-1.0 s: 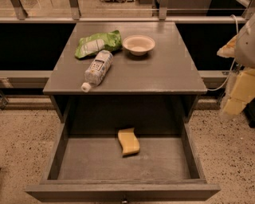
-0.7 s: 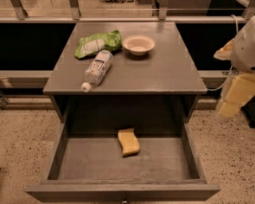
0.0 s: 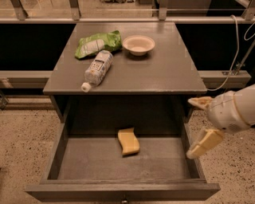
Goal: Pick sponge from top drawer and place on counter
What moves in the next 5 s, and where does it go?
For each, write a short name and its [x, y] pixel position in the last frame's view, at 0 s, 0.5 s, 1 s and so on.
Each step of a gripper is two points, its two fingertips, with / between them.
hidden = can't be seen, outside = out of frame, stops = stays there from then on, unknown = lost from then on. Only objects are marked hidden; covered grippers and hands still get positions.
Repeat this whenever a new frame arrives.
yellow sponge: [129, 142] [129, 142] [129, 142] [129, 142] [129, 142] [129, 142] [128, 145] [128, 145] [128, 143] [143, 121] [157, 99]
robot gripper: [188, 101]/[188, 156] [171, 103]/[166, 153] [149, 104]/[142, 152] [145, 106]/[138, 153] [136, 117]/[131, 161] [133, 125]/[126, 159] [131, 131]/[124, 158] [130, 132]/[124, 156] [129, 131]/[125, 155] [145, 109]/[141, 134] [160, 88]/[156, 113]

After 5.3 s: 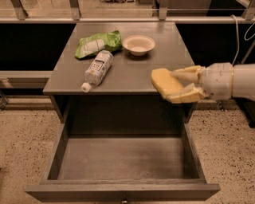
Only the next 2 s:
yellow sponge: [167, 85] [165, 77] [163, 69] [161, 65] [160, 69]
robot gripper: [171, 73]/[167, 98] [169, 67]/[163, 88] [167, 61]/[160, 78] [167, 55]/[157, 73] [171, 49]/[155, 77]

